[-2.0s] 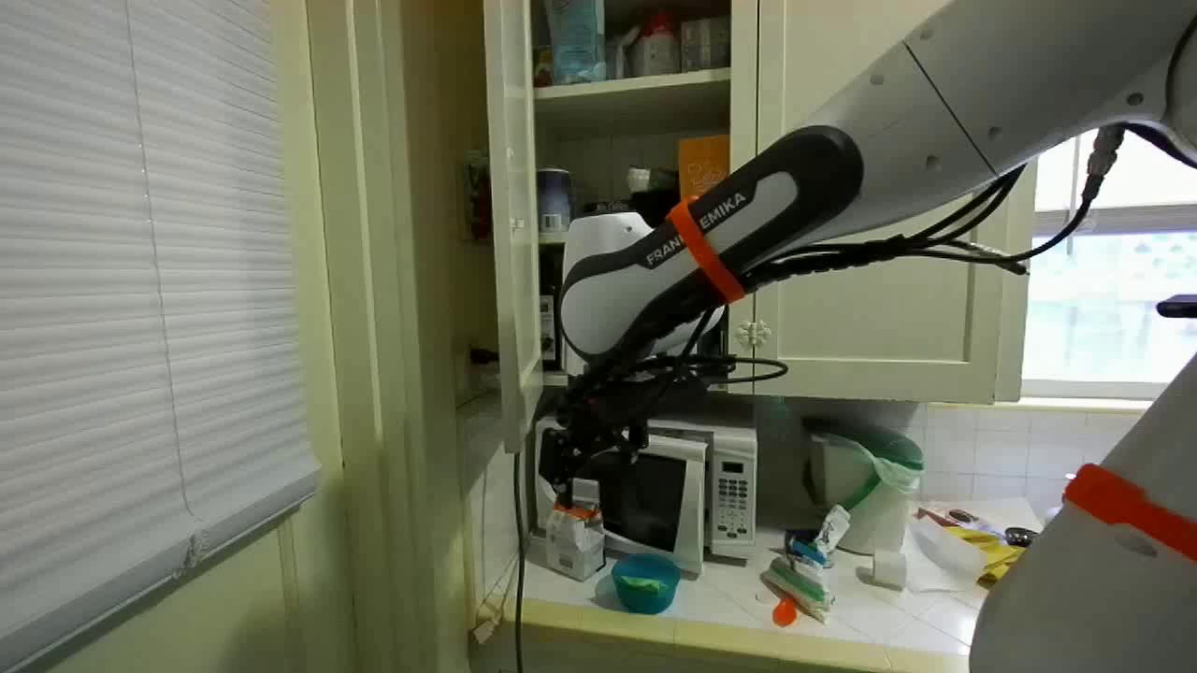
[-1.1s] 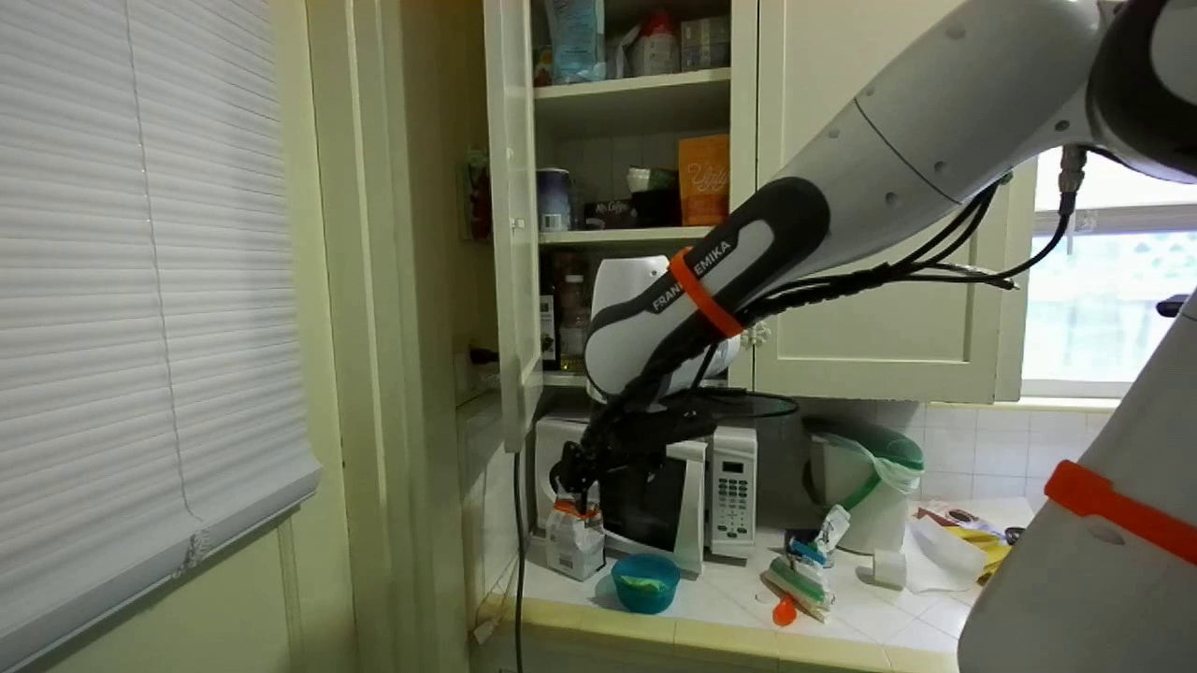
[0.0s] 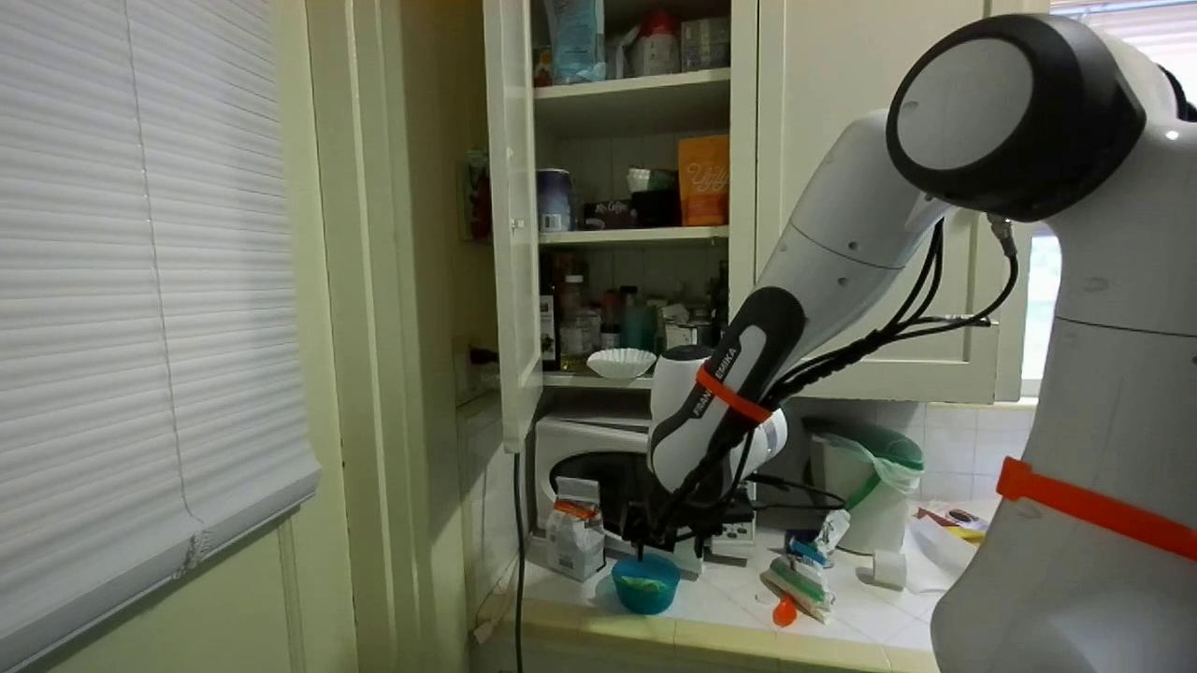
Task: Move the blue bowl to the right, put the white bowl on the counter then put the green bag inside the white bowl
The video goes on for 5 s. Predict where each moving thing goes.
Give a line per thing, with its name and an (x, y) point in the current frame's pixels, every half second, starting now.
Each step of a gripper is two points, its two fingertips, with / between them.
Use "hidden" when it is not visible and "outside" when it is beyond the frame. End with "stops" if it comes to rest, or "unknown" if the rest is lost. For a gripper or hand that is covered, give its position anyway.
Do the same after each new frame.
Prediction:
blue bowl: (645, 583) (645, 583) (645, 583) (645, 583) (645, 583) (645, 585) (661, 587) (684, 589) (709, 592) (741, 595) (769, 597)
small green bag: (641, 585) (641, 585) (641, 585) (641, 585) (641, 585) (639, 585) (653, 586) (675, 588) (700, 589) (731, 591) (757, 593)
orange scoop: (785, 609) (785, 609) (785, 609) (785, 609) (785, 609) (785, 609) (785, 609) (785, 609) (785, 609) (796, 611) (821, 615)
gripper: (695, 554)/(642, 558) (697, 552)/(644, 554) (700, 566)/(649, 565) (693, 582)/(643, 573) (687, 589)/(649, 577) (679, 599)/(668, 595) (686, 600)/(683, 600) (712, 605)/(710, 604) (743, 605)/(741, 605) (778, 617)/(770, 615) (821, 633)/(780, 624)

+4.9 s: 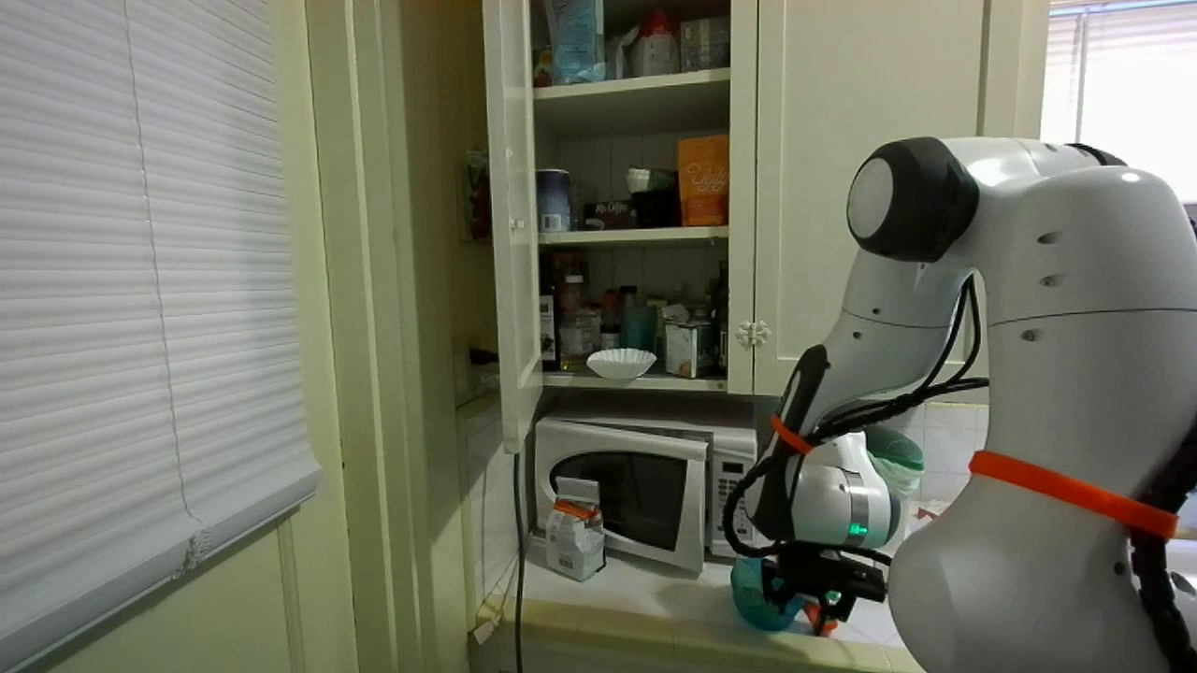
gripper: (815, 633)/(782, 625) (839, 638)/(781, 627) (873, 632)/(813, 622) (854, 604)/(797, 596) (828, 569)/(774, 563) (794, 548)/(743, 546) (788, 536)/(737, 532) (765, 479)/(715, 471) (742, 435)/(693, 416) (735, 409)/(687, 386) (723, 392)/(679, 366)

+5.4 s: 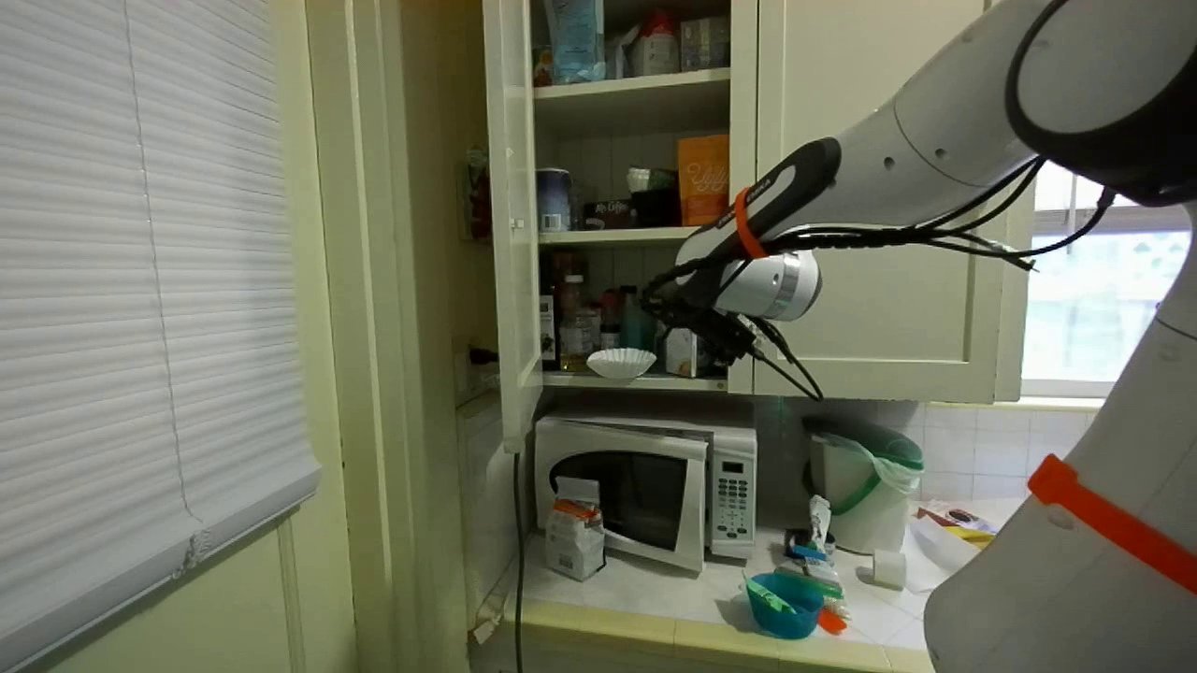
white fluted paper bowl: (621, 363) (621, 363) (621, 363) (620, 363) (617, 361) (620, 383) (625, 410) (630, 436) (636, 461) (640, 489) (639, 520)
gripper: (706, 369)/(666, 343) (688, 368)/(650, 343) (678, 370)/(640, 347) (662, 370)/(636, 356) (645, 373)/(641, 372) (648, 378)/(647, 378) (658, 393)/(657, 393) (667, 421)/(666, 421) (676, 448)/(675, 448) (677, 480)/(676, 479) (675, 508)/(675, 508)

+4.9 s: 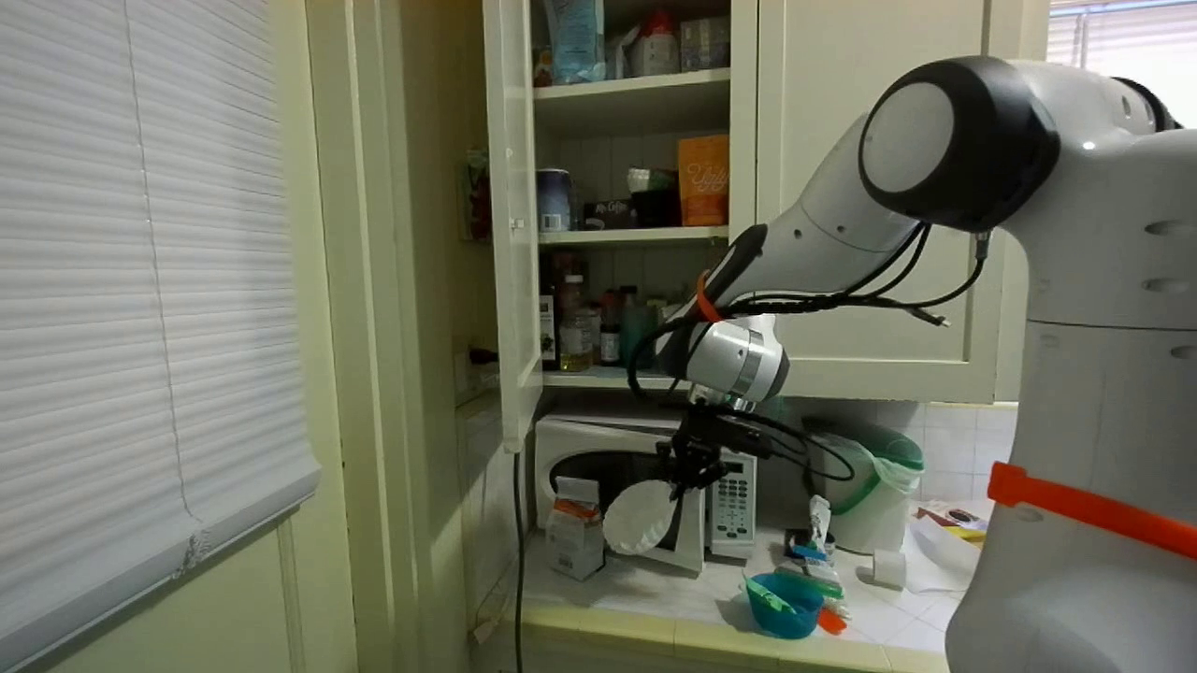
white fluted paper bowl: (640, 516) (636, 540) (632, 557) (655, 580) stops
gripper: (676, 504)/(675, 504) (671, 528)/(671, 528) (666, 542)/(665, 542) (679, 546)/(658, 542) (694, 539)/(648, 531) (721, 539)/(670, 535) (751, 534)/(699, 535) (768, 546)/(715, 549) (769, 550)/(716, 553) (768, 561)/(716, 568) (760, 578)/(730, 585)

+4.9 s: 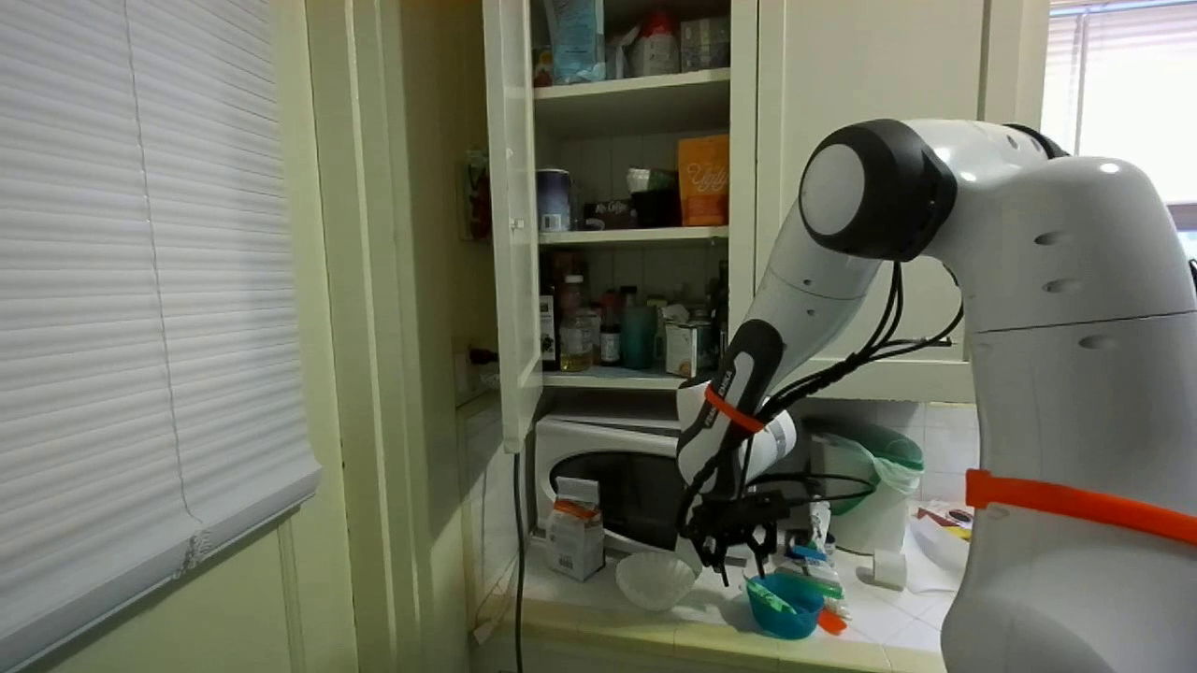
small green bag: (771, 598) (771, 600) (772, 594) (763, 574) (753, 553) (734, 533) (714, 528) (695, 545) (683, 549) (679, 547) (668, 559)
gripper: (761, 575)/(727, 582) (750, 586)/(746, 587) (755, 576)/(755, 577) (759, 557)/(759, 557) (751, 529)/(750, 529) (723, 502)/(722, 503) (695, 495)/(695, 495) (684, 521)/(683, 521) (676, 520)/(675, 521) (671, 515)/(670, 515) (660, 532)/(660, 532)

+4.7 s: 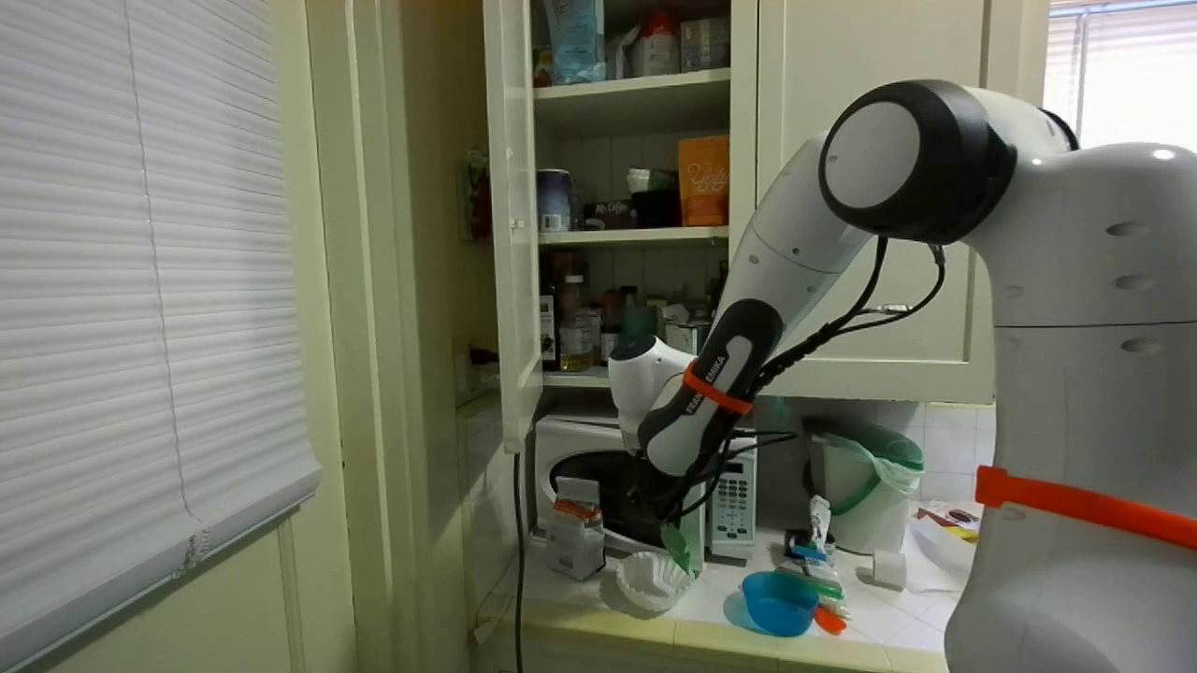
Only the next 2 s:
small green bag: (677, 548) (663, 565) (648, 583) (638, 594) (638, 594)
gripper: (669, 518)/(668, 519) (656, 539)/(655, 539) (658, 541)/(635, 554) (662, 532)/(620, 555) (668, 529)/(623, 550)

